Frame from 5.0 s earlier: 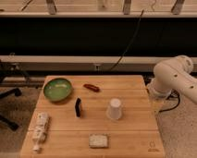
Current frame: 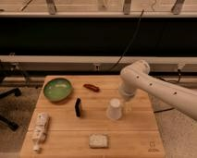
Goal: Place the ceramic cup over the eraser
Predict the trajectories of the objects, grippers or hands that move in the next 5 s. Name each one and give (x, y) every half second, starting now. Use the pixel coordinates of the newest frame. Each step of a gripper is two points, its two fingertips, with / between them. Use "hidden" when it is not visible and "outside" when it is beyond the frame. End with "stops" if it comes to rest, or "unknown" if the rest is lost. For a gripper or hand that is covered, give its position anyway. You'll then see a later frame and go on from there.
white ceramic cup: (115, 109) (115, 109) (115, 109) (115, 109) (114, 110) (114, 109) (112, 108) (111, 106) (110, 105) (109, 104) (108, 102)
robot's right gripper: (125, 113)/(115, 94) (124, 113)/(113, 96) (123, 114)/(112, 96) (123, 114)/(111, 97) (121, 115)/(109, 99) (119, 114)/(109, 102) (115, 109)/(113, 107) (114, 108)/(113, 107) (113, 107)/(112, 106) (111, 105)/(110, 104) (108, 100)/(107, 99)

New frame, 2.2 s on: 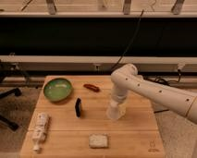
white ceramic cup: (114, 110) (113, 108) (112, 107) (111, 106) (110, 104) (109, 103) (106, 102) (101, 100) (95, 99) (95, 93) (89, 97)
robot's right gripper: (120, 116)/(108, 99) (117, 112)/(110, 104) (115, 109)/(114, 108) (114, 108)/(113, 107) (112, 106)/(112, 105) (111, 103)/(110, 102) (106, 98)/(105, 97) (99, 97)/(98, 97) (95, 97)/(94, 96) (94, 92)/(93, 91) (92, 87)/(91, 86)

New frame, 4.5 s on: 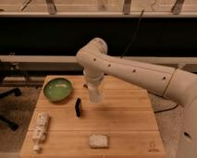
white ceramic cup: (95, 93) (89, 97) (82, 101) (78, 102) (76, 100) (77, 99) (78, 100) (79, 102) (79, 105) (79, 106) (79, 107)
robot's right gripper: (94, 92)/(93, 91) (92, 87)/(91, 86) (81, 97)/(80, 97) (76, 100)/(75, 100) (74, 98)/(73, 98) (76, 96)/(75, 95) (77, 97)/(76, 96) (78, 100)/(77, 99) (77, 102)/(76, 102) (77, 103)/(76, 103) (78, 104)/(76, 104)

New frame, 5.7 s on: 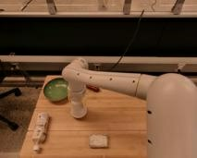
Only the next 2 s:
white ceramic cup: (78, 109) (81, 105) (81, 105) (81, 109) (81, 110)
robot's right gripper: (78, 106)/(75, 105) (86, 105)/(73, 100) (89, 106)/(71, 98) (84, 105)/(75, 101) (88, 106)/(71, 99)

